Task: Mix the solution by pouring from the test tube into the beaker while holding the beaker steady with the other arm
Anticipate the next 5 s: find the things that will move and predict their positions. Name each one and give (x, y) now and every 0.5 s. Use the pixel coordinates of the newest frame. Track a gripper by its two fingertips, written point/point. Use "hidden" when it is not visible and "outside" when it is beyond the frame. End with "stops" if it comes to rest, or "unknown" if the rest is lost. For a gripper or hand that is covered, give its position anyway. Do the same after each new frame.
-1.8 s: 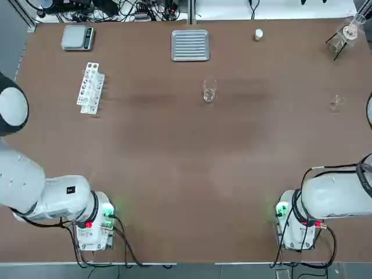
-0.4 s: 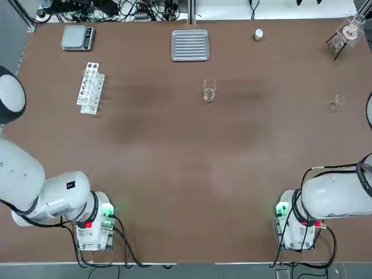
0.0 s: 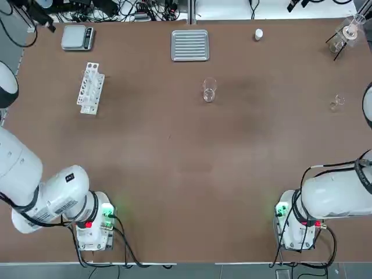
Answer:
left gripper: (53, 31)/(55, 22) (52, 53)/(58, 39) (70, 71)/(76, 54) (78, 83)/(83, 66) (84, 88)/(88, 73) (85, 84)/(89, 71) (87, 83)/(90, 72) (89, 81)/(91, 73) (89, 81)/(91, 74) (90, 80)/(91, 75) (90, 78)/(91, 74)
right gripper: (289, 12)/(303, 7) (277, 23)/(280, 24) (257, 26)/(256, 38) (242, 47)/(242, 61) (230, 63)/(231, 78) (225, 71)/(226, 87) (223, 75)/(223, 90) (220, 78)/(220, 93) (218, 79)/(218, 95) (217, 81)/(217, 97) (216, 83)/(215, 99)

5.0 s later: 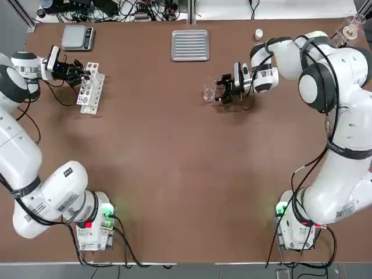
clear glass test tube: (88, 77) (88, 76) (87, 72) (85, 67) (84, 63) (90, 59) (105, 55) (126, 56) (148, 56) (166, 60) (176, 67)
left gripper: (90, 78)/(91, 74) (88, 76)/(90, 71) (85, 70)/(87, 66) (82, 64)/(83, 60) (80, 59)/(82, 55) (89, 55)/(91, 51) (104, 51)/(106, 47) (127, 52)/(129, 48) (150, 53)/(152, 49) (172, 56)/(174, 53) (184, 63)/(186, 60)

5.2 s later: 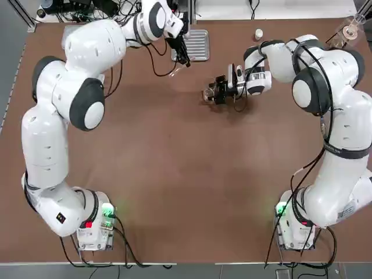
clear glass test tube: (180, 69) (184, 74) (187, 75) (189, 77) (192, 79) (194, 80) (196, 81) (198, 80) (200, 81) stops
left gripper: (188, 66)/(189, 63) (192, 72)/(194, 69) (195, 73)/(197, 70) (198, 77)/(199, 73) (200, 79)/(201, 76) (202, 82)/(203, 79) (203, 85)/(205, 81) (204, 84)/(206, 81) (205, 87)/(207, 83) (205, 89)/(207, 85) (205, 90)/(206, 87)

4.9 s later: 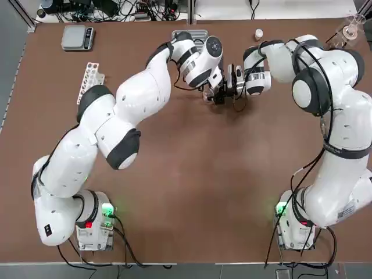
clear glass test tube: (201, 83) (202, 82) (203, 81) (203, 81) (204, 81) (205, 81) (204, 79) (202, 77) (181, 56) (151, 38) (122, 37)
left gripper: (205, 90)/(206, 87) (205, 90)/(206, 86) (205, 89)/(207, 85) (205, 89)/(207, 85) (206, 89)/(207, 85) (206, 89)/(207, 85) (205, 86)/(207, 83) (204, 83)/(206, 79) (187, 57)/(189, 54) (159, 39)/(161, 36) (128, 37)/(130, 33)

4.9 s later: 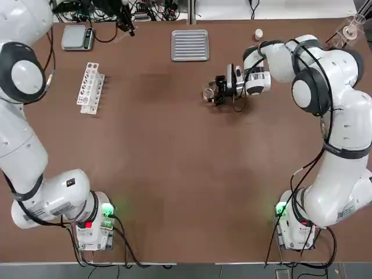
clear glass test tube: (125, 35) (108, 45) (99, 59) (85, 69) (83, 71) (83, 71) (83, 71) (82, 71) (83, 71) (85, 72) (86, 74)
left gripper: (132, 35)/(134, 32) (113, 43)/(115, 39) (102, 57)/(105, 53) (83, 67)/(86, 63) (79, 69)/(82, 65) (79, 70)/(82, 65) (78, 70)/(81, 65) (78, 70)/(81, 64) (79, 70)/(82, 64) (81, 71)/(83, 65) (83, 72)/(85, 67)
right gripper: (209, 84)/(209, 100) (210, 84)/(209, 100) (210, 84)/(209, 100) (210, 83)/(209, 99) (211, 83)/(210, 99) (212, 83)/(211, 98) (212, 82)/(211, 98) (213, 81)/(212, 96) (213, 80)/(212, 96) (214, 80)/(213, 95) (216, 80)/(214, 95)

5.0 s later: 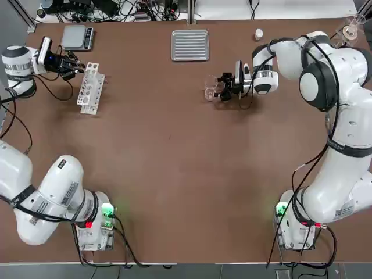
left gripper: (83, 72)/(85, 67) (86, 74)/(88, 69) (87, 75)/(88, 70) (88, 77)/(89, 72) (87, 79)/(90, 71) (86, 82)/(89, 67) (79, 75)/(84, 57) (66, 49)/(73, 35) (53, 23)/(62, 13) outside outside
right gripper: (216, 80)/(214, 95) (217, 80)/(216, 96) (217, 81)/(217, 96) (221, 78)/(220, 94) (231, 66)/(229, 81) (244, 47)/(242, 61) (252, 31)/(251, 44) (253, 23)/(258, 31) (254, 15)/(266, 17) (259, 10)/(274, 11) (268, 8)/(284, 9)

